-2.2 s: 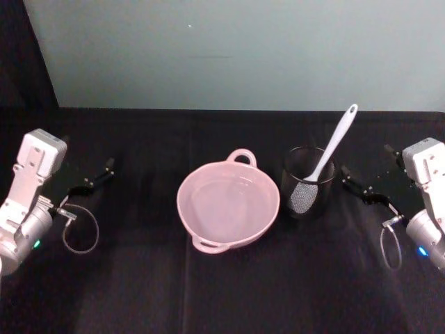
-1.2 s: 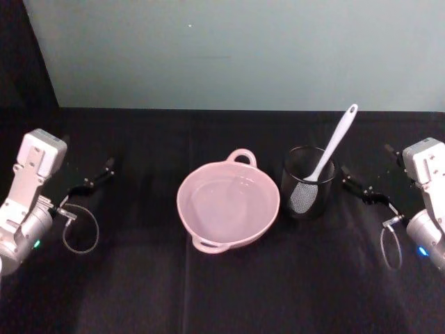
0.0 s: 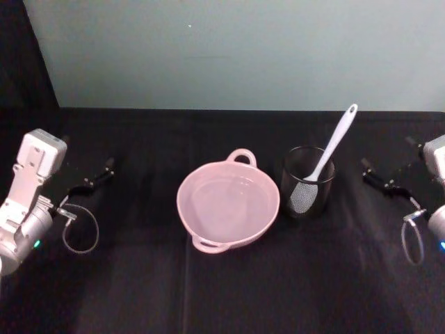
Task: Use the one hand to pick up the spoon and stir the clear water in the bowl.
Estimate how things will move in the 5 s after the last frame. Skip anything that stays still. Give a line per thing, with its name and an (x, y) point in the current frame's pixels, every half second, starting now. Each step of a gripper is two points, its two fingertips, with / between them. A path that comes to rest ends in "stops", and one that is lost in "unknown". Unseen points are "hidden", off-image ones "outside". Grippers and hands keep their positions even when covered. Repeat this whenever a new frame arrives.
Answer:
white silicone spatula spoon: (323, 164) (323, 164) (323, 164) (323, 164) (323, 164) (323, 164) (325, 156) (328, 112) (288, 95) (251, 130) (231, 169)
robot's right gripper: (366, 163)/(408, 141) (373, 142)/(413, 132) (347, 132)/(373, 139) (327, 126)/(352, 133) (327, 125)/(349, 131) (333, 127)/(344, 130) (339, 128)/(343, 129) (348, 77)/(352, 75) (293, 50)/(298, 46) (249, 112)/(253, 108) (230, 152)/(234, 148)

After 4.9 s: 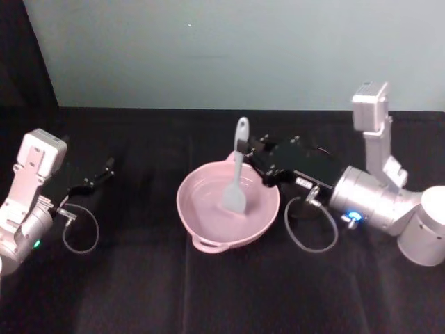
white silicone spatula spoon: (238, 168) (217, 165) (238, 150) (244, 171) (245, 164) (246, 157) (234, 173) (213, 165) (244, 148) (237, 166) (223, 161)
robot's right gripper: (238, 146)/(242, 142) (213, 142)/(216, 138) (242, 121)/(246, 118) (234, 157)/(238, 153) (205, 141)/(209, 138) (238, 117)/(242, 114) (231, 158)/(235, 154) (208, 136)/(212, 132) (246, 119)/(250, 116) (233, 156)/(237, 152) (215, 133)/(219, 129)

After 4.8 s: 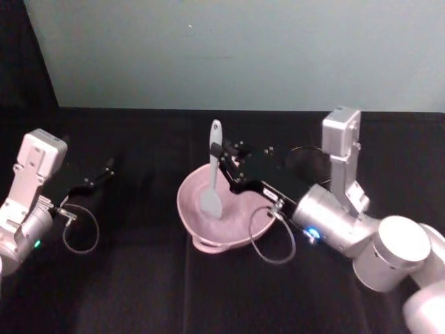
white silicone spatula spoon: (213, 172) (237, 145) (226, 166) (212, 178) (224, 145) (249, 154) (224, 182) (209, 161) (243, 145) (236, 175) (216, 165)
robot's right gripper: (212, 147)/(216, 143) (234, 121)/(238, 117) (246, 149)/(251, 145) (206, 156)/(211, 152) (220, 121)/(224, 118) (247, 131)/(251, 128) (221, 157)/(226, 153) (207, 133)/(212, 129) (240, 121)/(245, 117) (234, 148)/(238, 145) (201, 146)/(205, 143)

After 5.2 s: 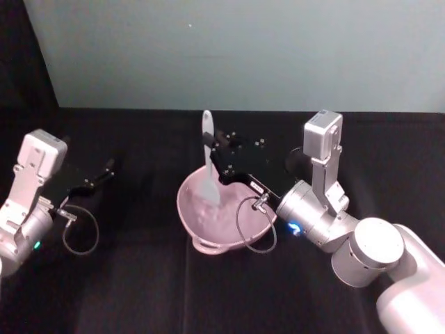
white silicone spatula spoon: (209, 161) (245, 143) (235, 179) (225, 160) (243, 148) (273, 117) (330, 97) (325, 117) (320, 138) (316, 155) (316, 156)
robot's right gripper: (207, 135)/(211, 131) (243, 119)/(248, 116) (228, 155)/(233, 151) (215, 136)/(219, 133) (241, 119)/(246, 117) (283, 77)/(288, 76) (345, 61)/(350, 61) (337, 94)/(340, 94) (329, 113)/(333, 113) (328, 119)/(332, 119) (325, 118)/(333, 118)

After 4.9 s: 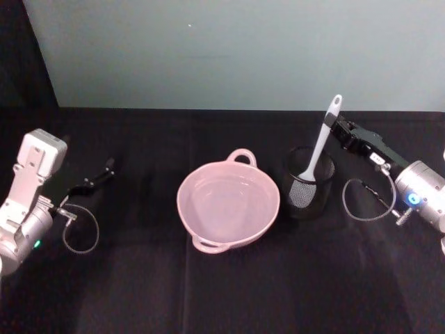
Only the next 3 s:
robot's right gripper: (327, 119)/(332, 119) (320, 117)/(336, 118) (313, 125)/(343, 116) (327, 128)/(364, 108) (377, 133)/(422, 119) (395, 142)/(440, 135) (394, 142)/(440, 134)

